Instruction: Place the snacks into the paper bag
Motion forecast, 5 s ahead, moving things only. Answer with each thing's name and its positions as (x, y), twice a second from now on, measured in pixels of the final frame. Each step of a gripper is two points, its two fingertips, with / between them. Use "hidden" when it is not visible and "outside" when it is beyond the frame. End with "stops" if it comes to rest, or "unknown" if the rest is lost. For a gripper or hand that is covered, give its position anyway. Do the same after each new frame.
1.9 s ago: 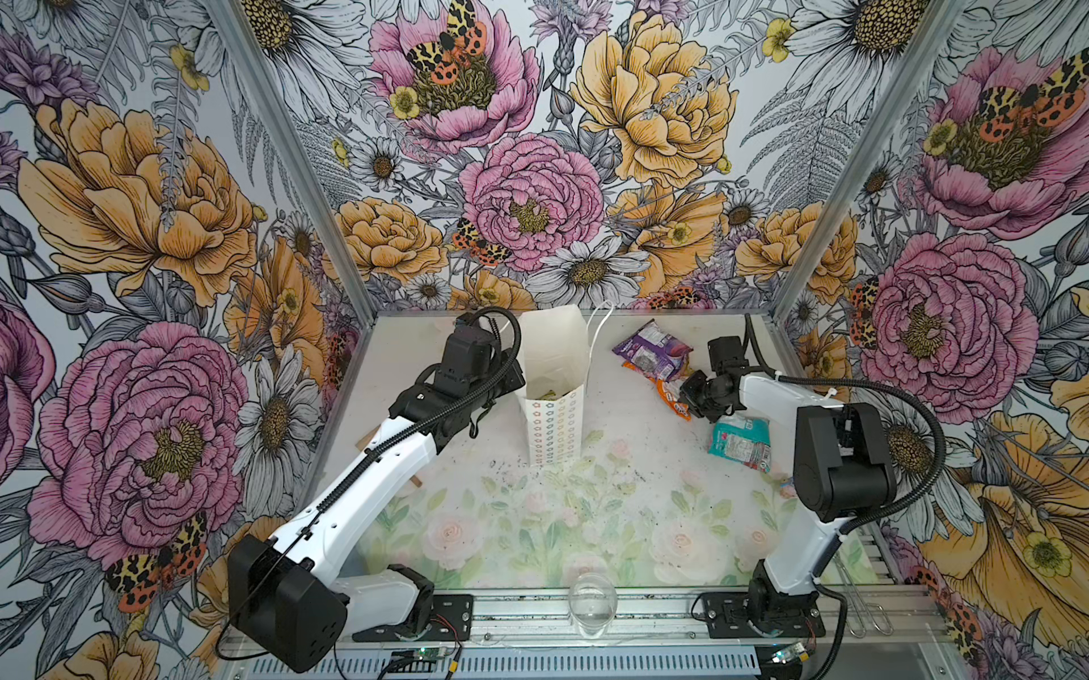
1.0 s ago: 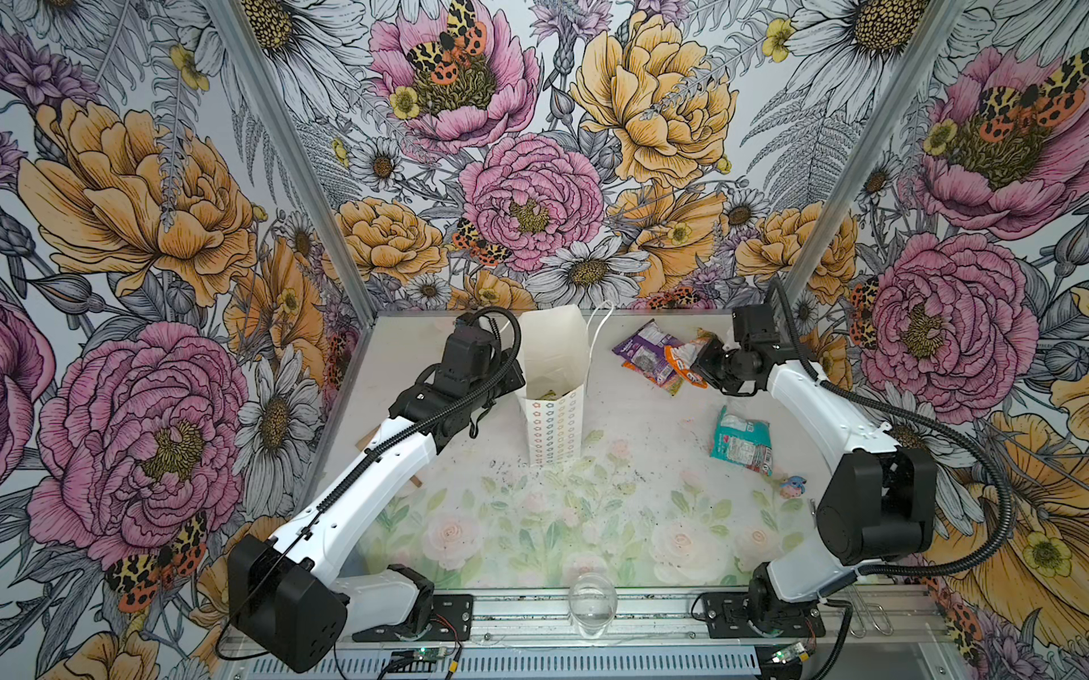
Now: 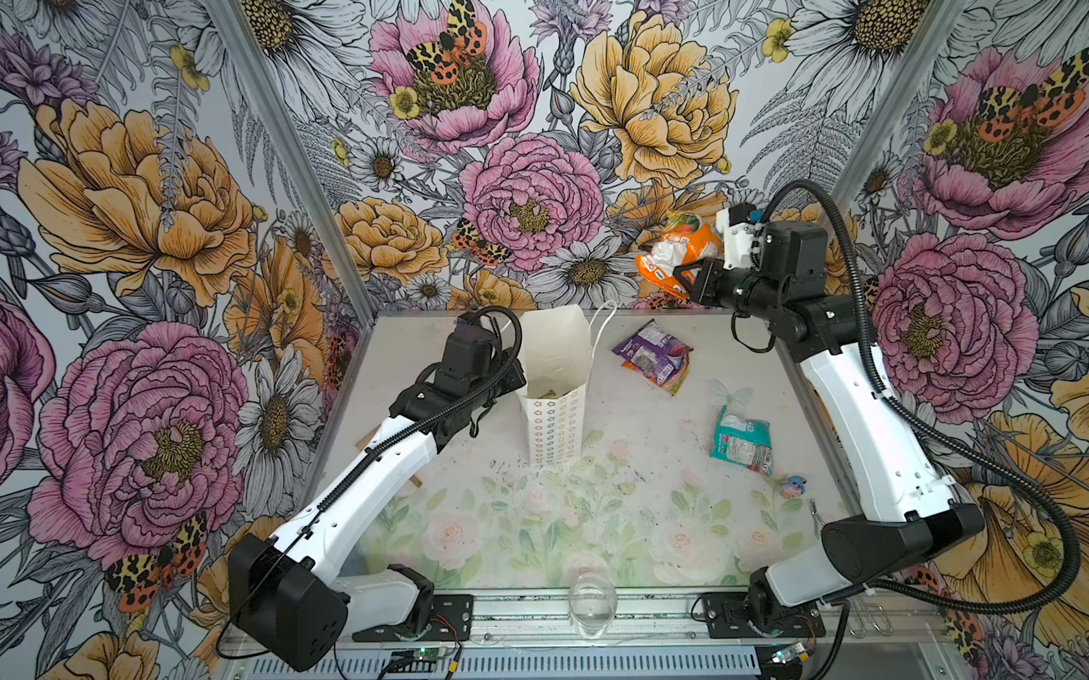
orange snack packet: (677, 258) (616, 255) (575, 265) (556, 275) (553, 282) (552, 292) (553, 308) (553, 316) (551, 322) (550, 334) (550, 343)
right gripper: (674, 270)/(676, 275) (621, 270)/(623, 275) (584, 279)/(585, 284) (568, 289)/(570, 294) (565, 295)/(567, 300) (564, 304)/(565, 309) (563, 318)/(565, 323) (561, 325)/(563, 330) (561, 331)/(563, 336) (559, 343)/(560, 348) (558, 351)/(560, 356)

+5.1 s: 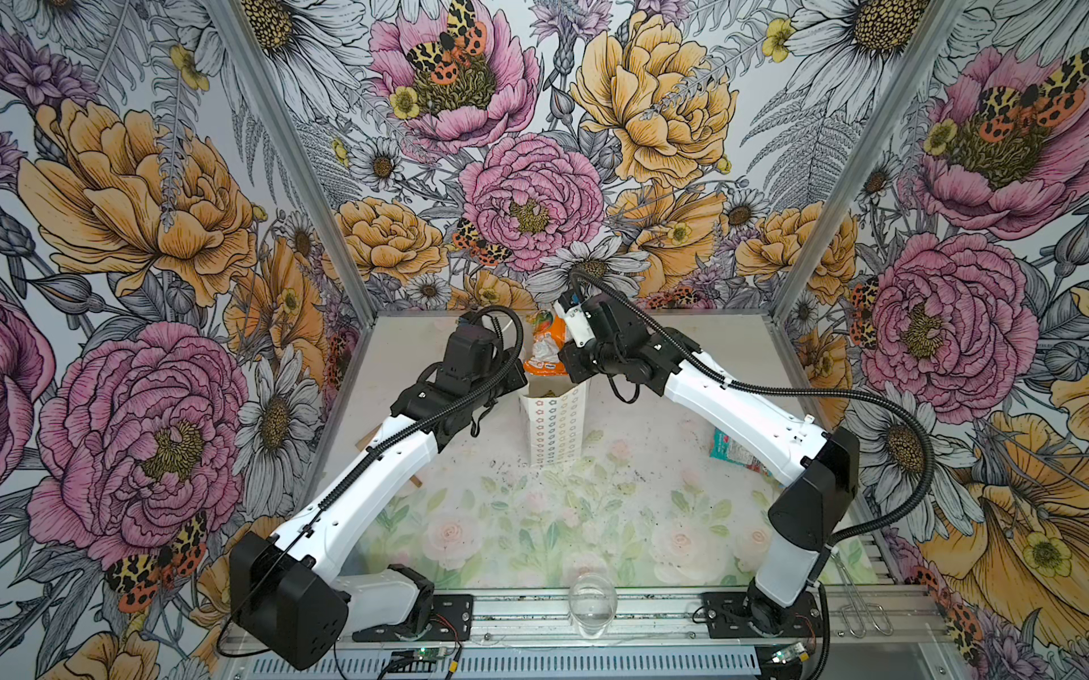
orange snack packet: (550, 345) (550, 347) (550, 349) (550, 350) (550, 349) (550, 356) (550, 378) stops
right gripper: (558, 352)/(560, 357) (558, 354)/(560, 359) (558, 355)/(560, 360) (558, 355)/(560, 360) (559, 353)/(561, 361) (559, 348)/(564, 363) (555, 344)/(566, 365) (584, 337)/(604, 366) (660, 351)/(679, 389) (685, 351)/(697, 388) (674, 330)/(687, 362)

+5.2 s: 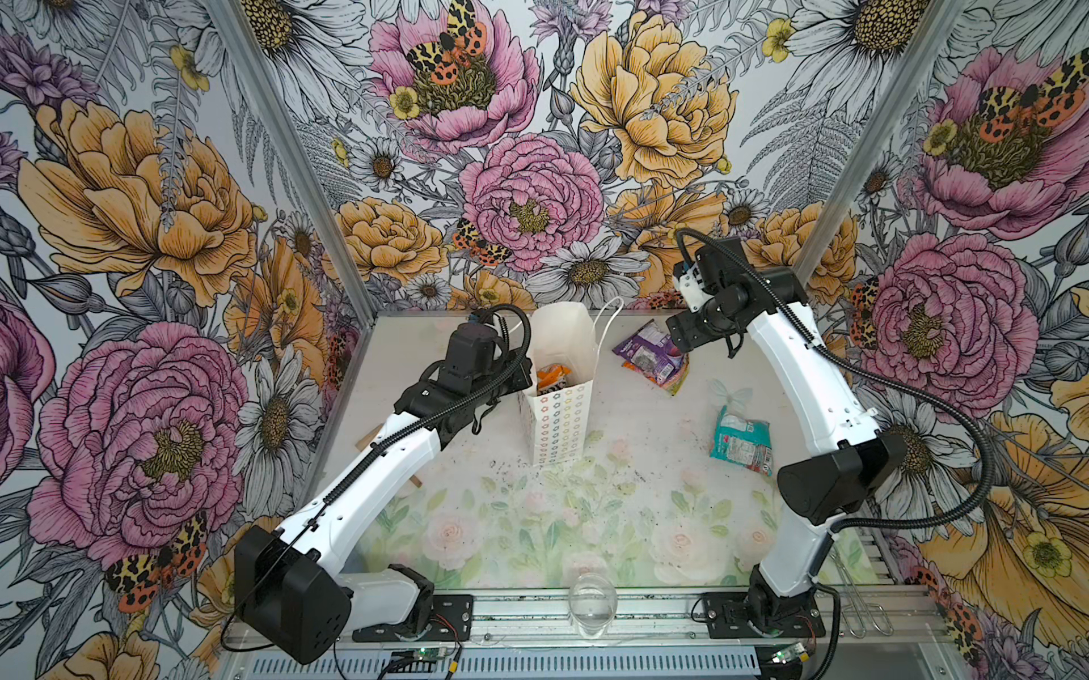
purple snack packet: (652, 350) (652, 350) (652, 350) (650, 353) (649, 355) (648, 357) (648, 357) (650, 355) (650, 337) (660, 300) (671, 247)
right gripper: (667, 321)/(681, 350) (640, 327)/(657, 350) (636, 330)/(653, 350) (635, 338)/(652, 357) (634, 347)/(651, 364) (633, 354)/(650, 369) (640, 355)/(650, 365) (645, 354)/(650, 359) (650, 335)/(654, 340) (661, 301)/(664, 307) (667, 256)/(669, 261)

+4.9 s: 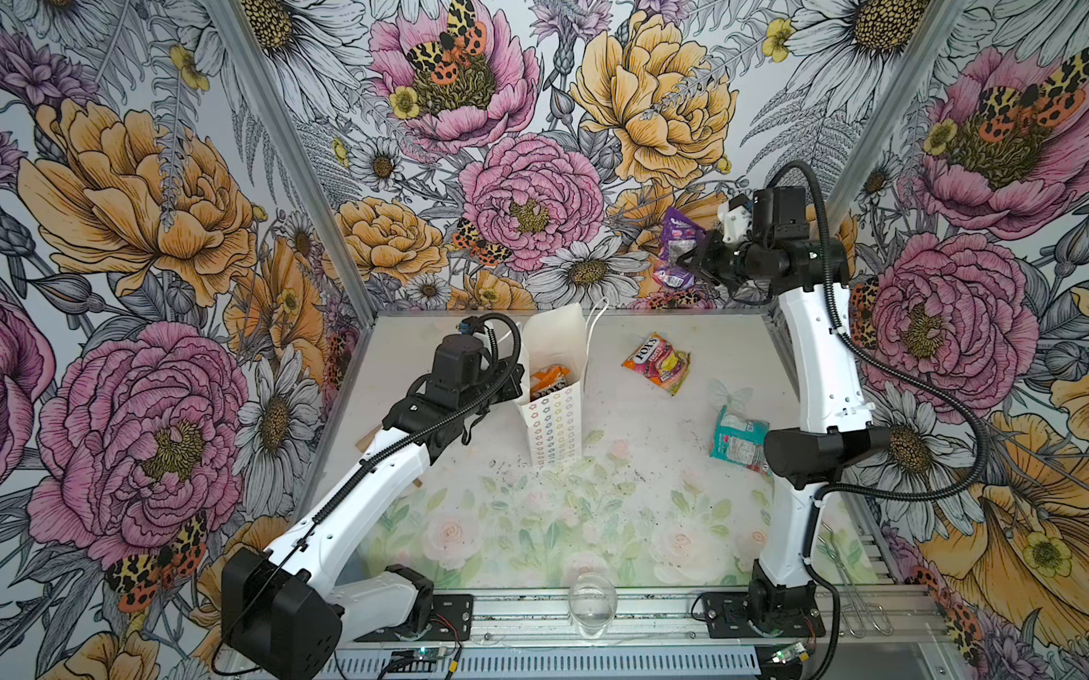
purple snack packet: (681, 250) (631, 235) (560, 267) (544, 302) (544, 323) (548, 347) (549, 354) (548, 358) (548, 365) (548, 374) (548, 381)
right gripper: (677, 258)/(679, 263) (628, 246)/(630, 252) (560, 279)/(561, 284) (542, 311)/(544, 316) (542, 330)/(543, 335) (544, 348)/(546, 354) (547, 354)/(549, 359) (547, 357)/(548, 362) (544, 355)/(547, 363) stops

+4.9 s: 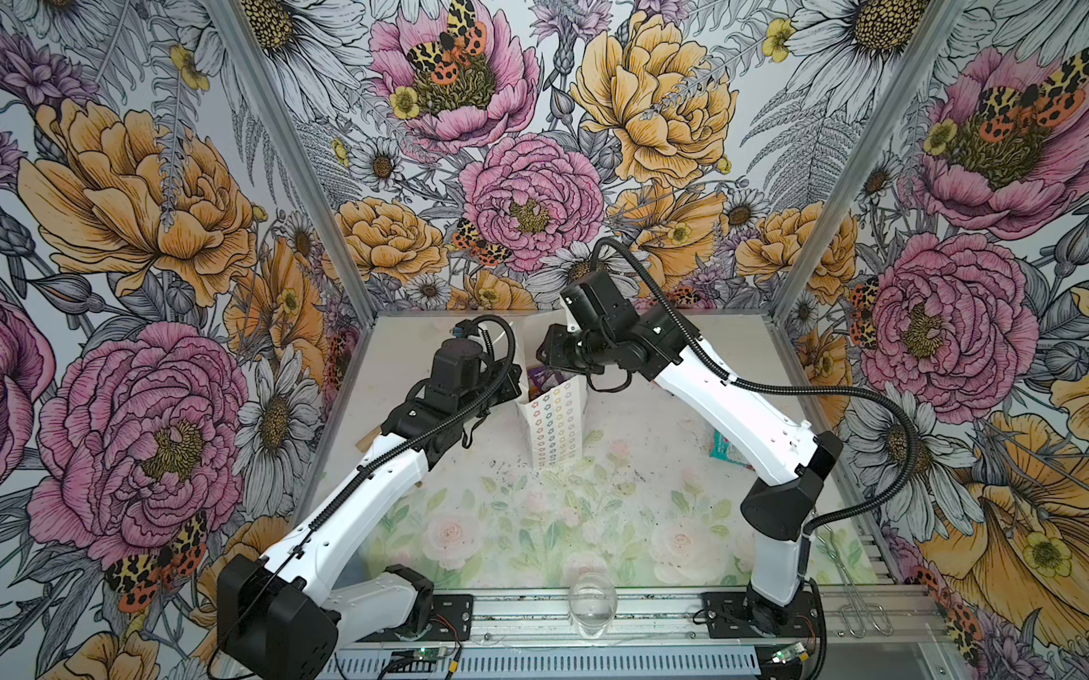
right gripper: (538, 350)/(546, 365) (562, 331)/(578, 350) (621, 325)/(642, 348) (684, 346)/(699, 368) (683, 336)/(694, 355) (663, 313)/(673, 329) (661, 324)/(672, 340) (659, 335)/(669, 352) (655, 348)/(665, 364) (645, 363)/(656, 377) (643, 374)/(652, 385)

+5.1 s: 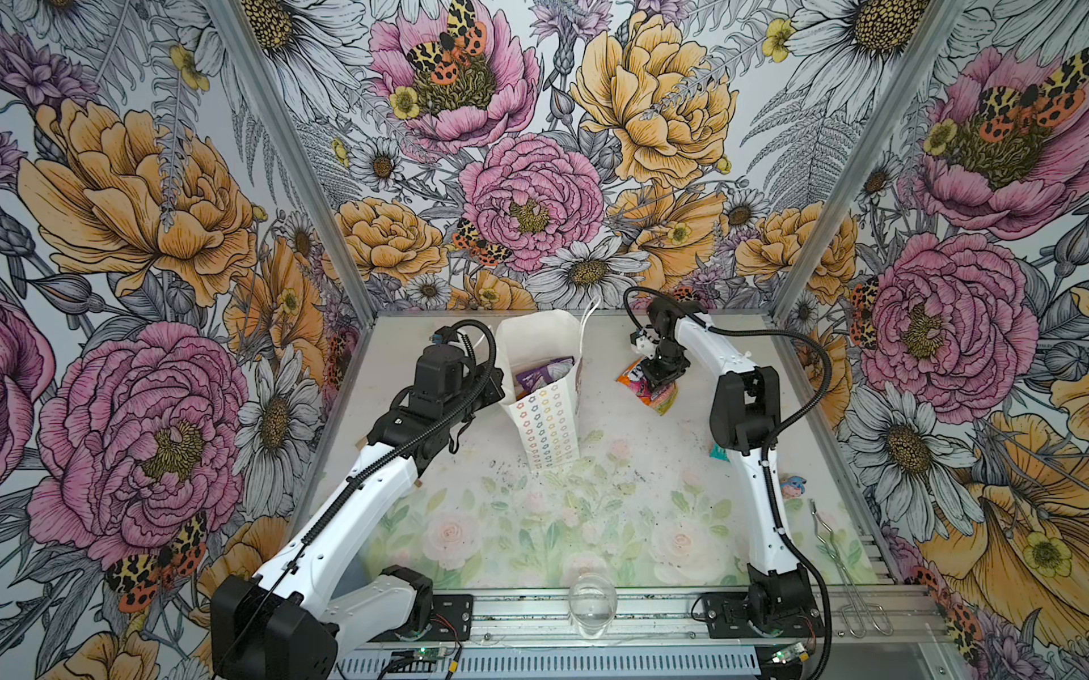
colorful Fox's candy packet: (647, 384) (643, 389) (642, 355) (645, 296) (614, 267) (567, 265) (538, 287) (526, 311) (530, 327) (534, 342) (536, 352)
right gripper: (643, 376)/(652, 386) (647, 386)/(652, 391) (647, 354)/(650, 359) (649, 300)/(651, 306) (617, 273)/(619, 280) (569, 273)/(571, 280) (541, 295)/(543, 302) (528, 317)/(530, 324) (530, 331)/(531, 337) (532, 344)/(533, 351) (533, 352)/(534, 359)

